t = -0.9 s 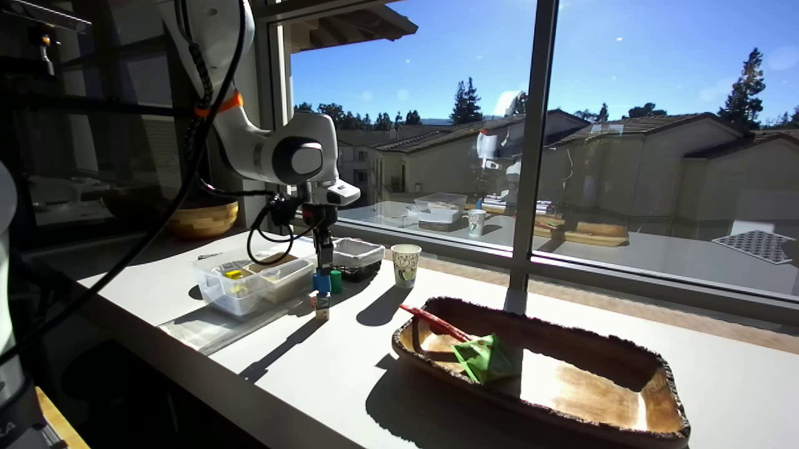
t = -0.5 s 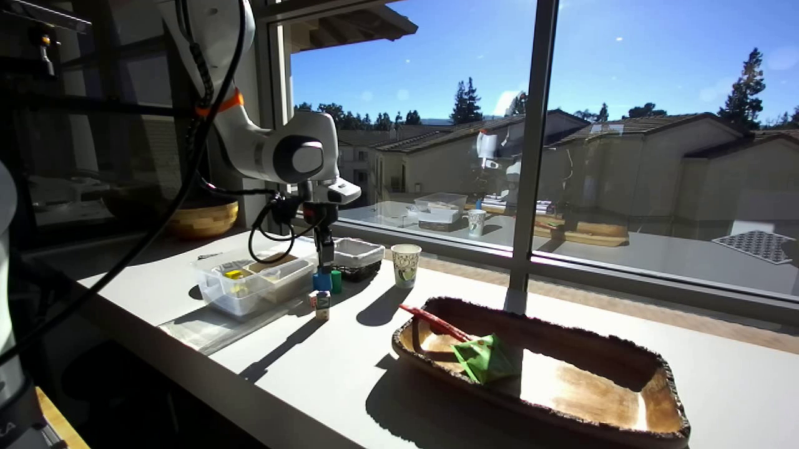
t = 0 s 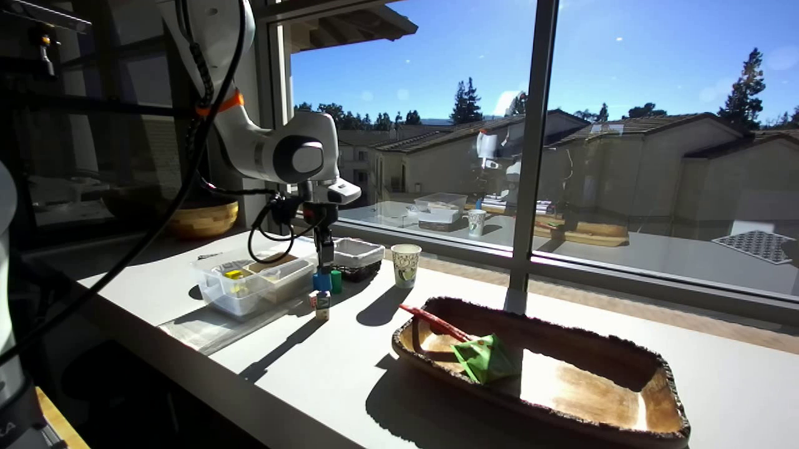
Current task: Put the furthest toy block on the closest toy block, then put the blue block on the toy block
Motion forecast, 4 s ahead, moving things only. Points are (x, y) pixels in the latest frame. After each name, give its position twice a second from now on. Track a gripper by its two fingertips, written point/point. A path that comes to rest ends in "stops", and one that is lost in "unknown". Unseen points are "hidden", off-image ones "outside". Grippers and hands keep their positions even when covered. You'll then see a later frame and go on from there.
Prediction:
gripper: (326, 272)/(324, 266) (325, 273)/(323, 267) (325, 273)/(322, 267) (324, 274)/(322, 268) (323, 275)/(320, 269) (324, 276)/(319, 262) (319, 265)/(310, 252) (318, 234)/(302, 230) (320, 212)/(300, 212)

